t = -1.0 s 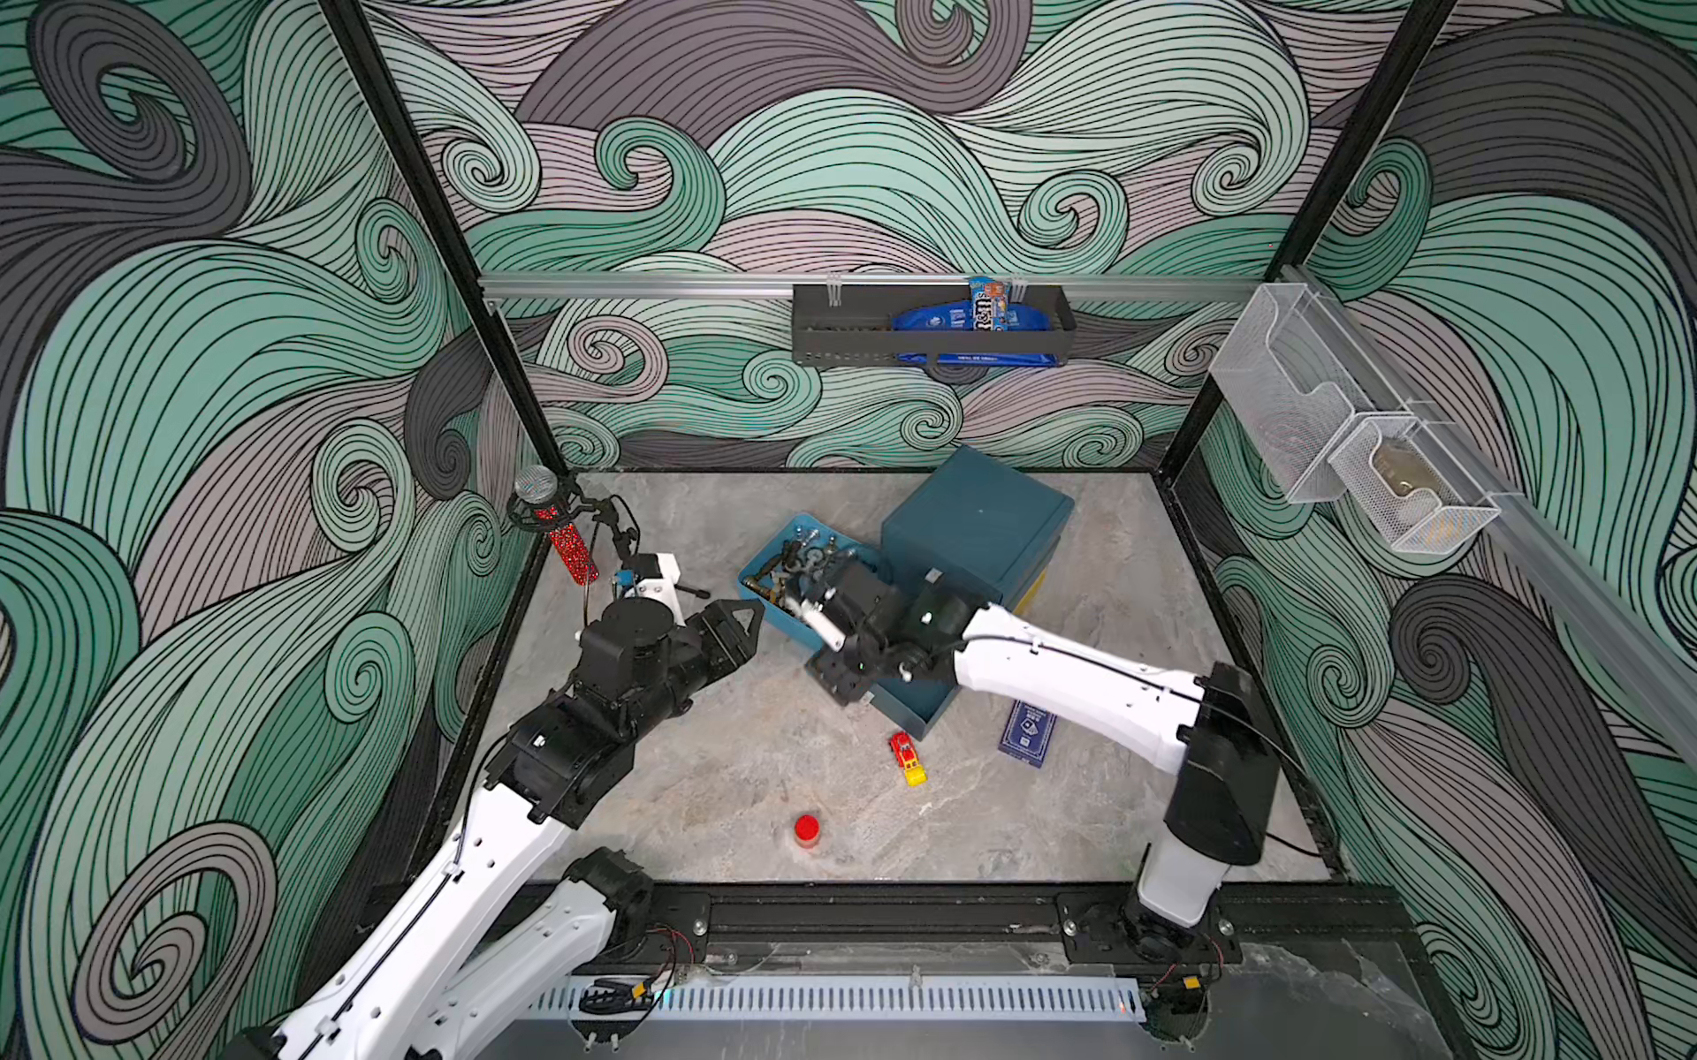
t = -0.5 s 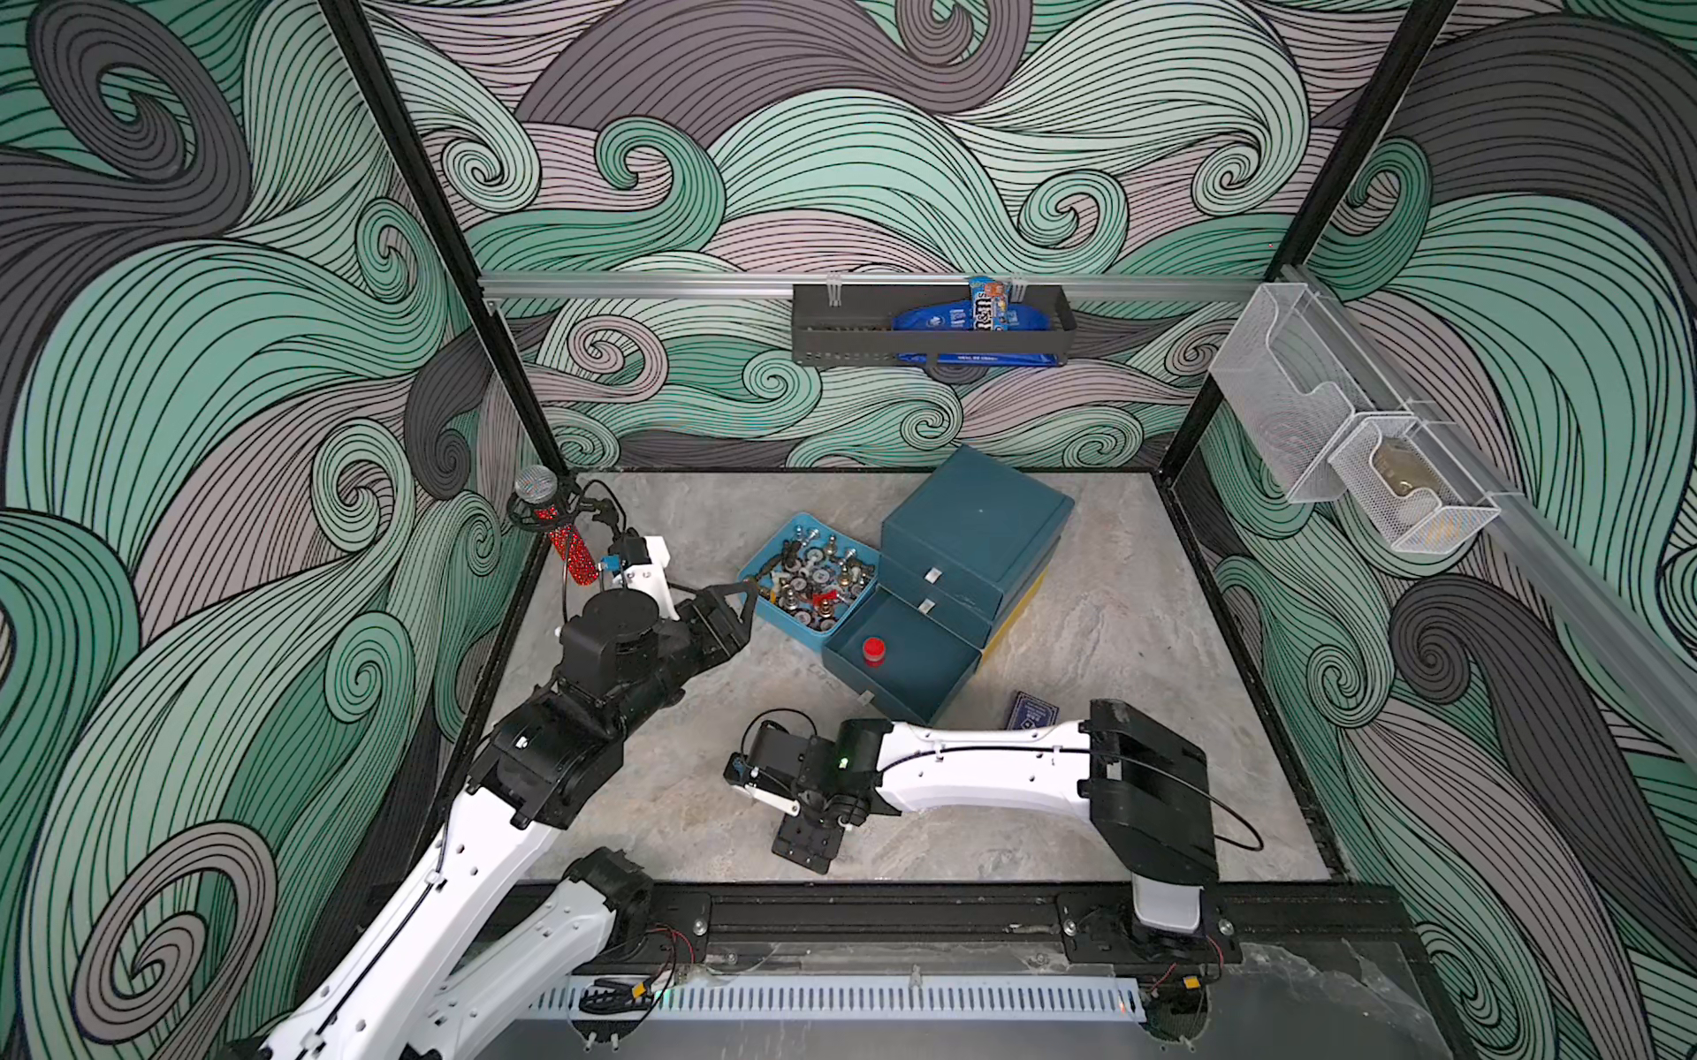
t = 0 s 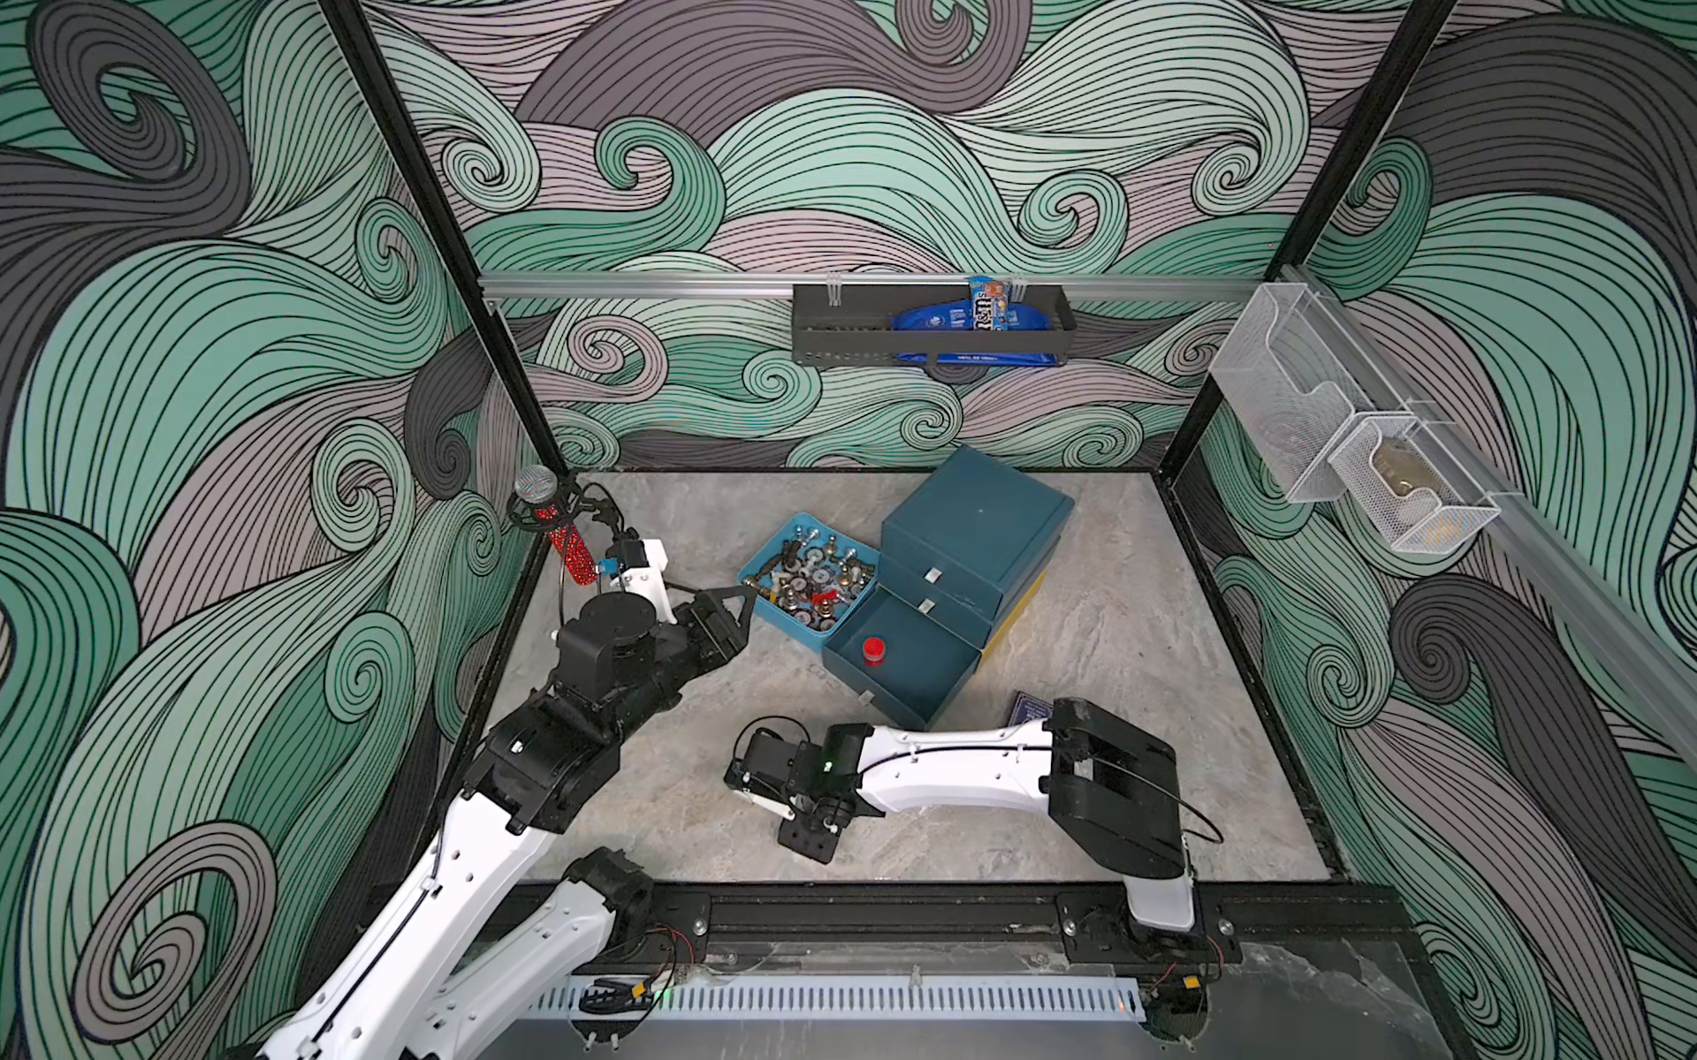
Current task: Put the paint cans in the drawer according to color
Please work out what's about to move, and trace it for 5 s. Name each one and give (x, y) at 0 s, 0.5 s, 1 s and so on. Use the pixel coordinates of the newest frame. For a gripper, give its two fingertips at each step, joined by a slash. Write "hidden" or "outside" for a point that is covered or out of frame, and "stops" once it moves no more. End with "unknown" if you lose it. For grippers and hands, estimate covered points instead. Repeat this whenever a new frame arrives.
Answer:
red paint can: (872, 649) hidden (872, 649) (872, 649) (872, 649) (872, 649) (876, 646) (886, 633) (908, 611) hidden hidden
teal drawer: (899, 660) (899, 660) (899, 660) (899, 660) (899, 660) (899, 660) (902, 657) (915, 643) (935, 619) (947, 606) (951, 603)
robot's left gripper: (721, 607)/(752, 591) (725, 608)/(755, 592) (732, 611)/(762, 596) (748, 633)/(776, 618) (807, 714)/(821, 700) (854, 726)/(866, 710) (858, 704)/(861, 700) (884, 673)/(885, 672) (908, 642)/(909, 640) (917, 630)/(919, 629) (899, 641)/(920, 619)
robot's right gripper: (803, 837)/(813, 812) (857, 671)/(874, 656) (891, 675)/(908, 662) (878, 672)/(909, 647) (903, 586)/(932, 572) (910, 602)/(938, 588) (908, 604)/(936, 590) (911, 602)/(939, 589) (919, 602)/(947, 589) (922, 611)/(951, 597) (916, 611)/(963, 592)

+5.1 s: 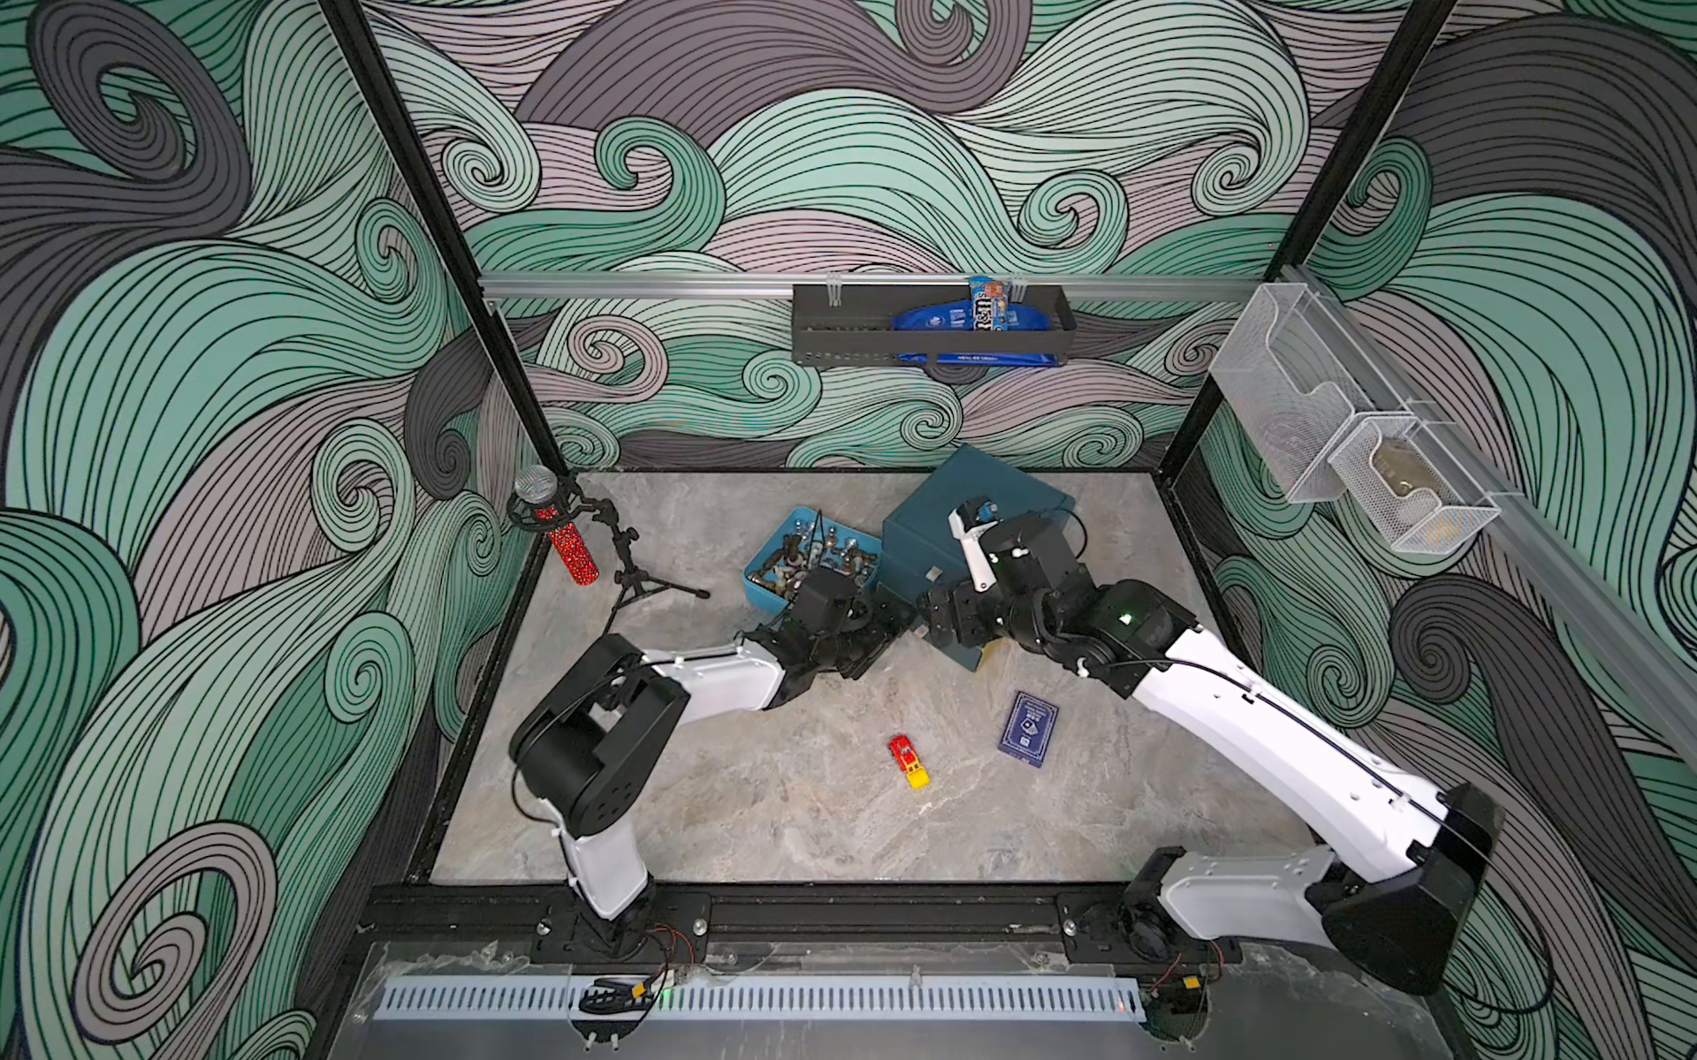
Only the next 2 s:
robot's left gripper: (884, 644)/(916, 611) (782, 577)/(832, 544) (672, 625)/(740, 612) (616, 647)/(686, 637) (623, 634)/(691, 626)
robot's right gripper: (921, 601)/(989, 580) (1104, 538)/(1175, 575) (1092, 640)/(1163, 659) (1094, 601)/(1164, 617) (1094, 598)/(1164, 612)

